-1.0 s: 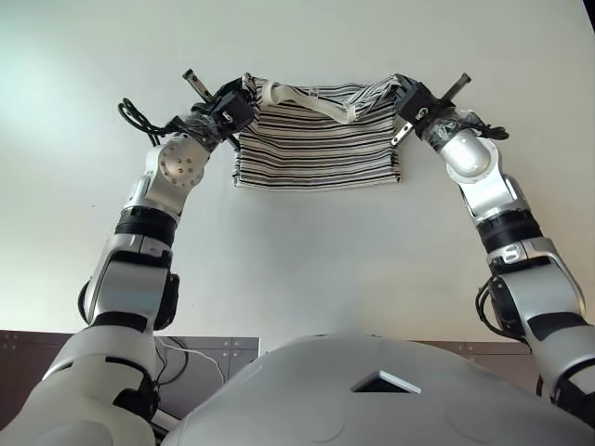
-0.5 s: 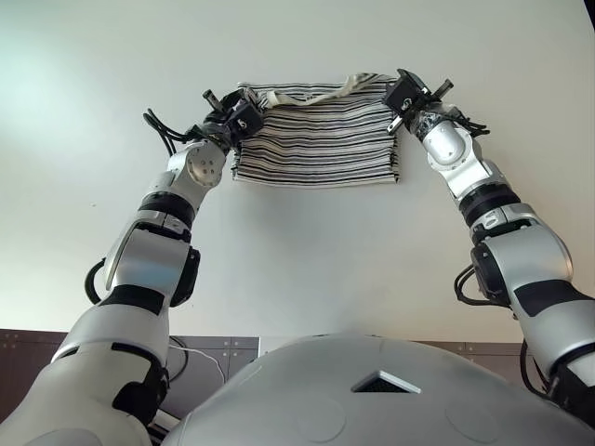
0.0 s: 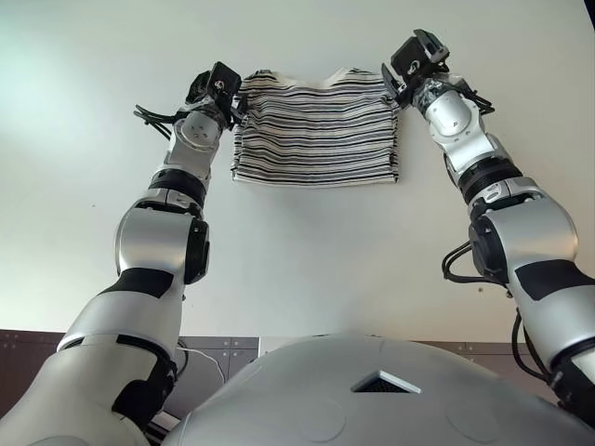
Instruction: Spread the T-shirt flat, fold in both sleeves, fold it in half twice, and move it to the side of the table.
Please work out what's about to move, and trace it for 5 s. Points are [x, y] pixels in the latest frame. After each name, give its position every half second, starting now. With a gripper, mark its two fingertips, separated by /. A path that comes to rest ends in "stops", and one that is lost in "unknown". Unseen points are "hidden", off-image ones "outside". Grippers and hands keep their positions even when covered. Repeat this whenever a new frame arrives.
black and white striped T-shirt: [316, 129] [336, 137] [336, 174] [334, 188] [332, 177] [354, 158] [346, 162] [328, 173] stops
left gripper: [208, 78]/[243, 96] [159, 92]/[197, 110] [127, 80]/[178, 87] [114, 56]/[177, 66] [217, 91]/[264, 115] [260, 112]/[297, 142] [289, 151]/[305, 180] [318, 196]/[311, 223] [278, 212]/[279, 243] [271, 216]/[271, 252] [287, 213]/[284, 245]
right gripper: [383, 63]/[415, 31] [393, 119]/[411, 89] [370, 187]/[392, 152] [305, 177]/[314, 128] [324, 130]/[336, 99] [385, 78]/[420, 44] [406, 82]/[446, 46] [416, 100]/[455, 64] [409, 195]/[426, 161] [397, 244]/[395, 214] [382, 246]/[376, 217]

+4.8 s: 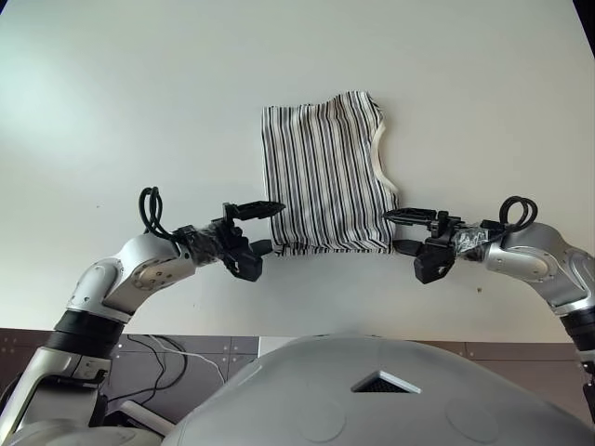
black and white striped T-shirt: [328, 177] [328, 177] [328, 177] [326, 179] [323, 181] [319, 165] [316, 150] [315, 151] [330, 132] [562, 145] [570, 158]
left gripper: [286, 206]/[283, 244] [289, 224]/[286, 246] [290, 237]/[288, 244] [283, 220]/[282, 227] [275, 203]/[277, 210] [265, 155]/[268, 161] [252, 103]/[263, 117] [213, 90]/[239, 104] [178, 102]/[205, 97] [153, 121]/[178, 108] [208, 98]/[238, 96]
right gripper: [388, 244]/[382, 216] [373, 249]/[367, 218] [386, 242]/[381, 216] [384, 221]/[381, 202] [382, 200]/[381, 188] [377, 147]/[378, 139] [364, 110]/[375, 93] [337, 79]/[360, 46] [327, 130]/[350, 111] [549, 165]/[568, 144] [446, 59]/[495, 58]

